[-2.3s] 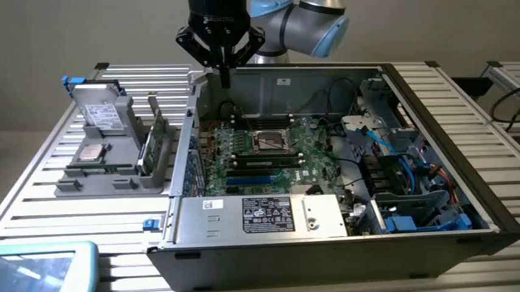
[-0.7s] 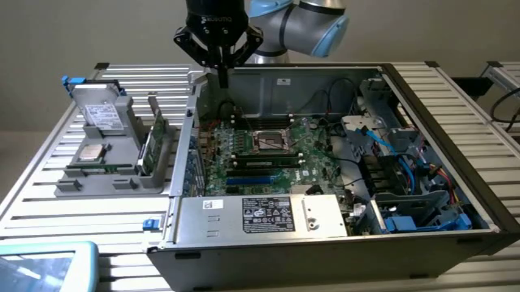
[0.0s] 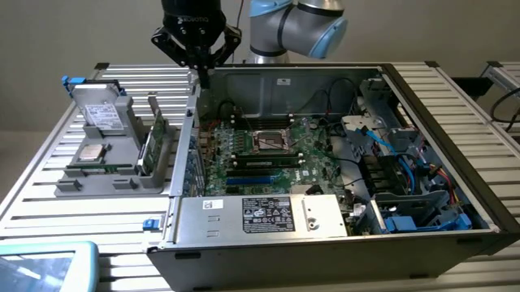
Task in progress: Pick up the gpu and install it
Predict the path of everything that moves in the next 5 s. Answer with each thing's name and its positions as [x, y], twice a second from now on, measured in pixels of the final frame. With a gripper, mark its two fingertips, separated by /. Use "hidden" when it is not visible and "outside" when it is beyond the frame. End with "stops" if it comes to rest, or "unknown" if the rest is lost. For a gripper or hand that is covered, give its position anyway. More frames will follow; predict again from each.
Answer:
gripper: [204, 84]/[204, 84] [192, 84]/[191, 84] [178, 85]/[178, 85] [164, 85]/[164, 85] [150, 86]/[150, 86] [136, 86]/[136, 86] [124, 85]/[123, 85] [118, 84]/[118, 84] [114, 85]/[114, 85] stops

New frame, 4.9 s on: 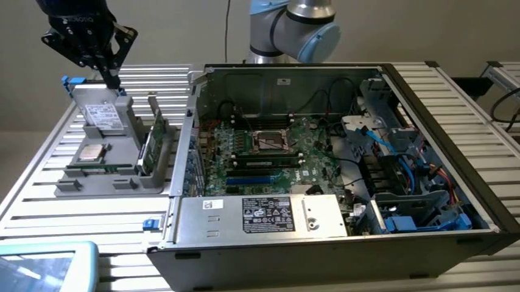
gripper: [114, 85]/[114, 85] [116, 85]/[112, 85] [121, 85]/[107, 84] [126, 87]/[106, 87] [128, 90]/[109, 90] [130, 94]/[111, 94] [132, 95]/[114, 95] [134, 98]/[116, 98] [136, 102]/[117, 102] [139, 105]/[116, 105] [141, 109]/[118, 109]

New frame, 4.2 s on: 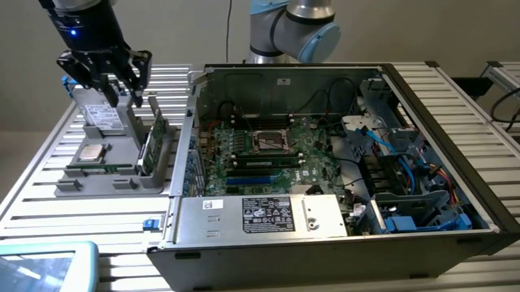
gripper: [139, 103]/[116, 103] [139, 107]/[116, 107] [142, 110]/[120, 110] [144, 114]/[122, 114] [145, 118]/[123, 118] [147, 121]/[125, 122] [148, 123]/[126, 123] [149, 127]/[127, 127] [150, 131]/[129, 131] [151, 132]/[130, 132] [152, 134]/[131, 134]

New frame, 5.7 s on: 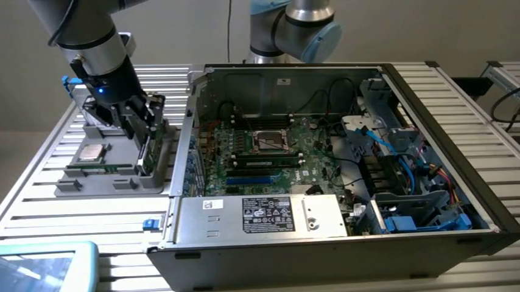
gripper: [153, 135]/[132, 135] [154, 138]/[134, 138] [155, 140]/[136, 141] [157, 142]/[137, 142] [157, 143]/[138, 143] [158, 144]/[138, 144] [158, 145]/[139, 145] [158, 145]/[139, 146] [154, 146]/[144, 146] stops

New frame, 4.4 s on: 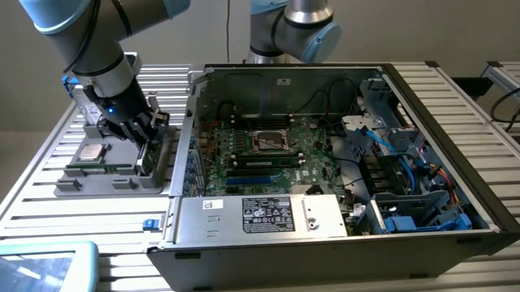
green graphics card: [151, 144] [149, 139] [147, 135] [145, 131] [142, 125] [139, 117] [136, 110] [135, 99] [138, 87] [141, 77] [148, 68]
gripper: [153, 146]/[145, 146] [153, 146]/[145, 146] [151, 140]/[142, 140] [148, 133]/[140, 133] [145, 125]/[136, 125] [142, 116]/[133, 116] [138, 107]/[129, 107] [137, 96]/[127, 97] [139, 86]/[129, 86] [143, 74]/[133, 74] [150, 63]/[139, 63]

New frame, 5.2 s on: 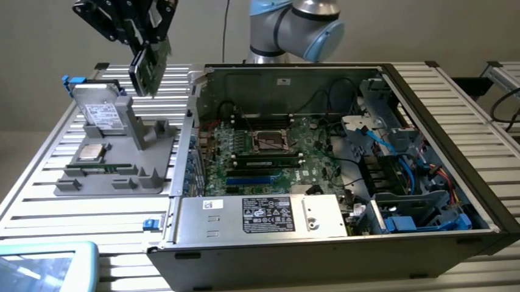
green graphics card: [150, 64] [160, 60] [171, 57] [181, 55] [195, 55] [209, 56] [223, 56] [236, 57] [249, 61] [261, 65] [271, 68]
gripper: [153, 60]/[142, 60] [164, 55]/[153, 55] [174, 52]/[163, 51] [185, 50]/[174, 50] [200, 51]/[189, 51] [214, 51]/[203, 51] [228, 52]/[218, 52] [242, 53]/[231, 52] [256, 54]/[245, 53] [268, 57]/[257, 57] [276, 63]/[265, 62]

